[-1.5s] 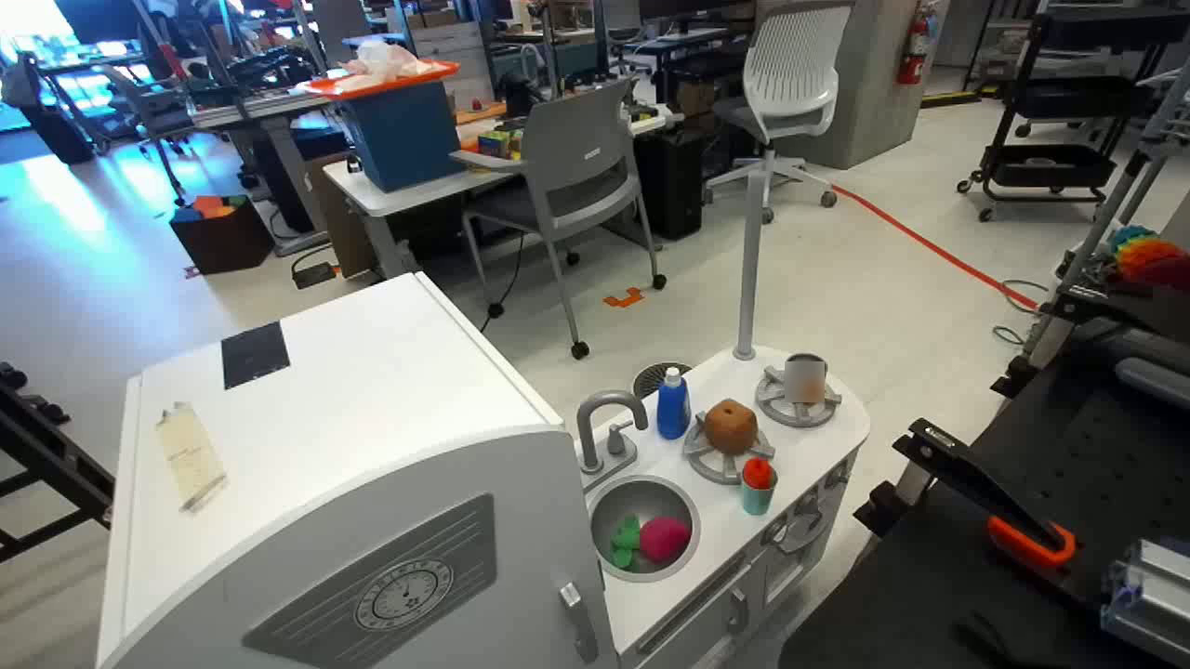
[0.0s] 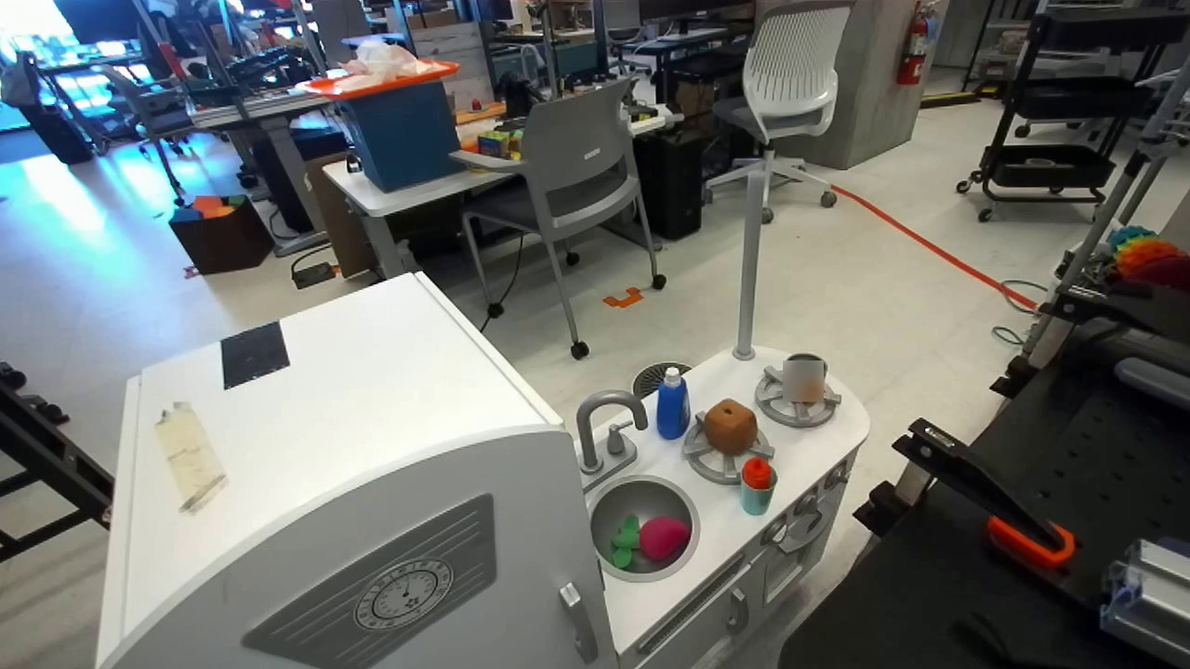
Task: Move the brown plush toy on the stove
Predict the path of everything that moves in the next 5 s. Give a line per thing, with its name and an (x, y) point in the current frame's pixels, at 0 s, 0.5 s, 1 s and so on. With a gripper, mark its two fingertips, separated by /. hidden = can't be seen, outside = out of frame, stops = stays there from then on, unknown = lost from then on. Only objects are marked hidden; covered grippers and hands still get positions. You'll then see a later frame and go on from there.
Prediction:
brown plush toy: (731, 426) (731, 426) (731, 426) (731, 426) (732, 426) (732, 426) (760, 425) (794, 424) (823, 425) (820, 436) (804, 435)
gripper: outside (947, 169)/(885, 195) (827, 297)/(774, 320) (763, 363)/(720, 390) (765, 403)/(725, 432) (757, 418)/(724, 442) (752, 417)/(737, 428) (777, 416)/(764, 425) (840, 425)/(828, 436) (845, 441)/(833, 452) (813, 429)/(799, 444)

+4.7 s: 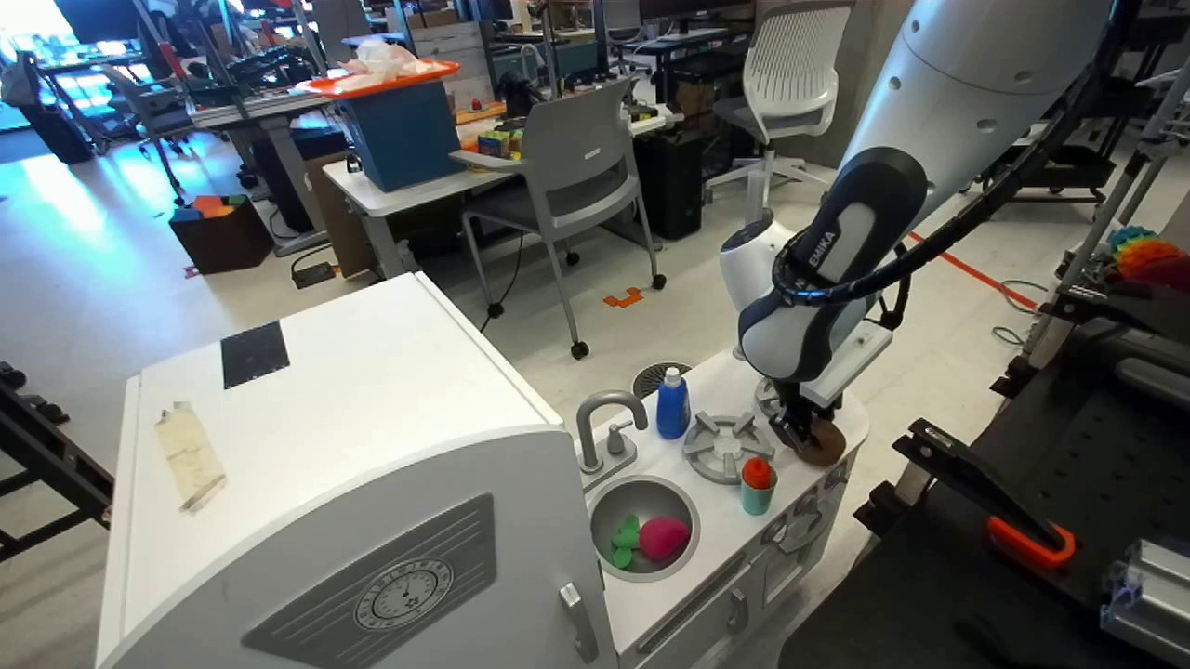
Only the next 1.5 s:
brown plush toy: (818, 440) (795, 431) (816, 427) (824, 440)
gripper: (830, 436)/(819, 448) (811, 419)/(788, 442) (869, 402)/(833, 444) (871, 390)/(837, 438)

